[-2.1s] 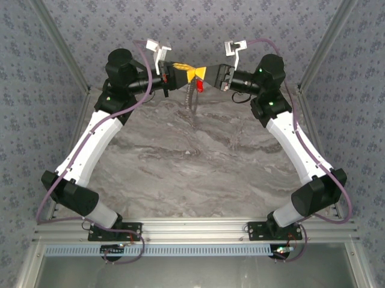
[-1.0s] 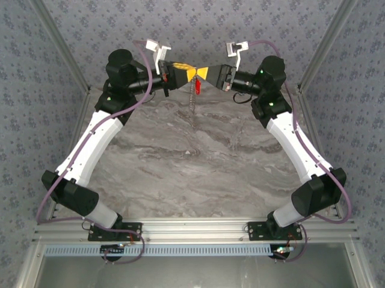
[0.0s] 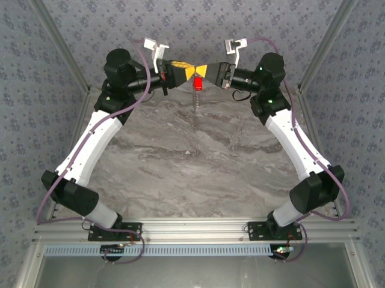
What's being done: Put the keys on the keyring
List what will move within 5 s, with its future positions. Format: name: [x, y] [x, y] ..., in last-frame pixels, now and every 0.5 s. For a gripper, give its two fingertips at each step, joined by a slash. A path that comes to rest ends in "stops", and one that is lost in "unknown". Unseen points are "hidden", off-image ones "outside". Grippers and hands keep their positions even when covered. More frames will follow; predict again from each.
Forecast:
silver keyring: [195, 70] [195, 70] [195, 71] [199, 76] [199, 84] [195, 93] [195, 92] [196, 91] [196, 90] [196, 85] [196, 78]
red-headed key: [198, 83] [198, 83] [198, 85] [204, 89] [205, 95] [202, 104] [201, 104] [201, 103] [201, 101] [199, 94] [199, 88]
metal oval plate with small rings: [196, 94] [195, 94] [195, 95] [200, 99] [201, 106] [196, 114] [194, 114] [193, 113] [193, 112] [196, 109] [197, 102]
robot's left gripper: [194, 69]/[194, 69] [194, 70]/[194, 70] [193, 70]/[193, 70] [181, 69]/[186, 78] [182, 77]/[185, 84] [189, 88]/[191, 93] [193, 88]/[194, 93] [194, 92]/[194, 95] [195, 92]/[195, 92] [194, 84]/[194, 84] [194, 79]/[194, 79]
robot's right gripper: [197, 69]/[197, 69] [197, 69]/[197, 69] [197, 69]/[197, 69] [204, 72]/[204, 72] [200, 88]/[201, 88] [197, 92]/[198, 92] [196, 92]/[197, 92] [196, 91]/[197, 91] [197, 89]/[198, 88] [213, 77]/[218, 74] [203, 80]/[207, 78]

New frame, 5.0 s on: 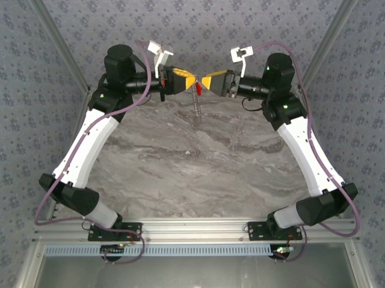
silver keyring: [196, 78] [195, 75] [194, 72] [194, 70] [194, 70] [193, 66] [193, 63] [193, 60] stops
red-headed key: [199, 88] [198, 85] [198, 81] [194, 83] [191, 85] [196, 79] [199, 74] [199, 72] [198, 70] stops
metal oval plate with small rings: [197, 102] [196, 100] [190, 100] [185, 95] [180, 90] [184, 86] [189, 85] [192, 85] [194, 85] stops
robot's left gripper: [194, 79]/[194, 79] [194, 75]/[194, 75] [193, 72]/[193, 72] [193, 70]/[193, 70] [193, 69]/[193, 69] [193, 69]/[193, 69] [191, 61]/[191, 61] [191, 60]/[191, 60] stops
robot's right gripper: [203, 80]/[207, 78] [199, 83]/[202, 81] [197, 83]/[198, 83] [195, 85]/[195, 85] [190, 88]/[190, 87] [215, 79]/[216, 79] [211, 57]/[211, 58] [200, 58]/[200, 58] [202, 63]/[203, 63] [200, 64]/[202, 64] [198, 64]/[199, 64]

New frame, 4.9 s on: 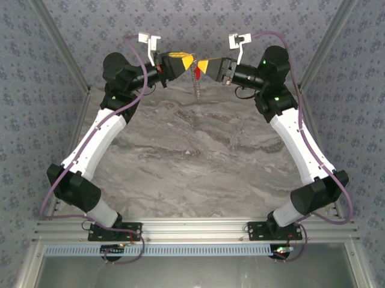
silver keyring: [193, 57] [193, 57] [192, 58] [191, 58] [191, 58] [191, 58] [190, 57] [196, 69] [191, 88] [191, 93] [191, 94]
red-headed key: [197, 71] [192, 67] [190, 72] [194, 73] [194, 73] [194, 72] [194, 71] [200, 81] [197, 97] [196, 105] [196, 105]
metal oval plate with small rings: [196, 82] [194, 84] [185, 84] [183, 85] [189, 86] [195, 84] [187, 84] [196, 91] [189, 109] [191, 116] [194, 115]
robot's left gripper: [192, 57]/[192, 57] [192, 58]/[192, 58] [190, 58]/[190, 58] [190, 58]/[190, 58] [190, 58]/[190, 58] [189, 58]/[189, 58] [189, 58]/[189, 58] [178, 62]/[182, 69] [181, 79]/[184, 87] [183, 87]/[186, 94] [187, 91]/[189, 96]
robot's right gripper: [199, 64]/[200, 64] [197, 67]/[197, 67] [189, 72]/[190, 71] [220, 61]/[223, 61] [201, 55]/[203, 56] [193, 60]/[194, 60] [193, 59]/[193, 59] [200, 69]/[200, 69] [194, 90]/[194, 90] [194, 96]/[194, 96] [193, 96]/[193, 96]

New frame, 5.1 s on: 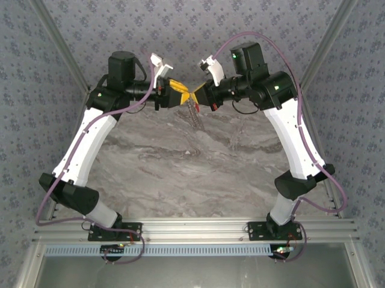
silver keyring: [191, 94] [191, 92] [192, 88] [193, 82] [193, 77] [193, 73] [193, 71] [193, 68] [191, 58] [192, 52] [191, 51]
red-headed key: [197, 105] [195, 104] [197, 98] [198, 92] [198, 88] [198, 85] [198, 82] [199, 81] [195, 73] [197, 67] [192, 67]
metal oval plate with small rings: [195, 115] [189, 111] [196, 110] [197, 103] [192, 100] [187, 101] [187, 97] [203, 83] [194, 83] [197, 77] [184, 80]
robot's left gripper: [188, 92]/[189, 96] [190, 95]/[190, 95] [191, 89]/[191, 89] [192, 82]/[192, 82] [192, 77]/[192, 77] [192, 73]/[192, 73] [192, 71]/[192, 71] [192, 70]/[192, 70] [189, 56]/[189, 56] [190, 51]/[190, 51] [189, 50]/[189, 50]
robot's right gripper: [192, 96]/[193, 96] [192, 94]/[192, 94] [196, 89]/[202, 84] [203, 80]/[210, 76] [199, 82]/[203, 79] [195, 82]/[196, 82] [190, 83]/[190, 83] [220, 78]/[226, 76] [221, 49]/[223, 50] [201, 44]/[202, 44] [194, 48]/[195, 47]

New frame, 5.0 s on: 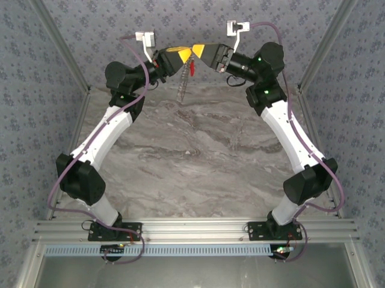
silver keyring: [191, 51] [191, 51] [193, 56] [201, 67] [197, 78] [193, 83] [193, 83] [192, 82] [192, 82] [194, 80] [196, 74]
red-headed key: [192, 67] [194, 67] [197, 71] [204, 80] [202, 92] [199, 97] [197, 98] [196, 97] [196, 96] [198, 94] [199, 89]
metal oval plate with small rings: [184, 80] [189, 79] [197, 83] [198, 94] [198, 103] [196, 108] [195, 110] [196, 109] [192, 109] [195, 105] [195, 100]
robot's left gripper: [189, 50]/[189, 50] [189, 50]/[189, 50] [185, 53]/[187, 56] [179, 64]/[183, 72] [185, 75]/[188, 83] [188, 78]/[190, 86] [191, 82]/[193, 87] [192, 82]/[193, 85] [192, 83]/[192, 83] [193, 80]/[193, 80] [194, 75]/[194, 75]
robot's right gripper: [194, 48]/[194, 47] [192, 50]/[193, 50] [196, 55]/[196, 55] [206, 62]/[207, 62] [198, 80]/[198, 80] [195, 83]/[195, 83] [194, 83]/[195, 82] [194, 82]/[194, 82] [194, 82]/[194, 82] [194, 78]/[196, 77] [210, 70]/[214, 69]

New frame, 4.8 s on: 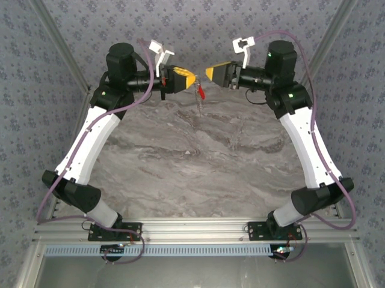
silver keyring: [196, 77] [195, 71] [194, 67] [193, 64] [192, 60] [190, 56] stops
red-headed key: [201, 91] [197, 86] [197, 84] [197, 79] [196, 76] [195, 73] stops
metal oval plate with small rings: [199, 100] [190, 98] [184, 94] [191, 90] [192, 87] stops
robot's left gripper: [194, 78]/[194, 78] [193, 69]/[193, 69] [193, 67]/[193, 67] [192, 64]/[192, 64] [190, 59]/[190, 59] stops
robot's right gripper: [206, 72]/[211, 70] [201, 75]/[205, 74] [189, 78]/[191, 78] [212, 70]/[215, 71] [202, 69]/[203, 69] [193, 71]/[195, 72] [198, 75]/[202, 75] [198, 72]/[203, 71] [200, 54]/[203, 54] [195, 55]/[196, 55] [192, 56]/[193, 56]

